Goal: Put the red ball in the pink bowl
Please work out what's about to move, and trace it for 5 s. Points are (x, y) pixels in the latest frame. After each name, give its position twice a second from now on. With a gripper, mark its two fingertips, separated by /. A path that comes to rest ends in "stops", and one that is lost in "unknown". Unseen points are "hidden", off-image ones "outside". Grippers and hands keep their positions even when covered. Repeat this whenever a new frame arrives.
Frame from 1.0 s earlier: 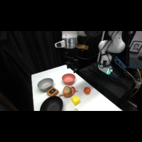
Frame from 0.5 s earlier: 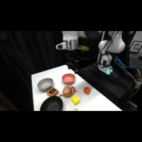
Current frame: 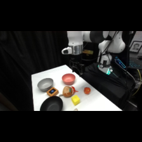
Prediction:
red ball: (87, 91) (87, 91) (87, 91) (87, 91) (87, 91) (87, 91) (87, 91) (87, 91) (87, 89) (87, 86) (87, 82)
gripper: (73, 71)/(80, 76) (77, 75)/(84, 80) (79, 80)/(86, 85) (81, 83)/(88, 89) (83, 86)/(90, 91) (83, 87)/(90, 93) (84, 89)/(90, 93) (86, 91)/(88, 92) (87, 90)/(88, 90) (87, 86)/(87, 87) (86, 82)/(87, 83)

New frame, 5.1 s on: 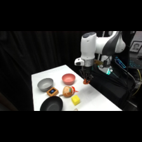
red ball: (87, 81) (84, 79) (78, 76) (71, 72) (67, 70) (66, 70) (66, 71) (67, 74) (67, 77) (68, 79) (68, 79)
gripper: (86, 82)/(87, 82) (83, 80)/(84, 80) (77, 76)/(77, 77) (71, 73)/(71, 73) (67, 71)/(67, 71) (65, 70)/(65, 70) (66, 71)/(66, 72) (67, 74)/(67, 74) (67, 76)/(67, 77) (68, 77)/(68, 78) (68, 75)/(67, 79)

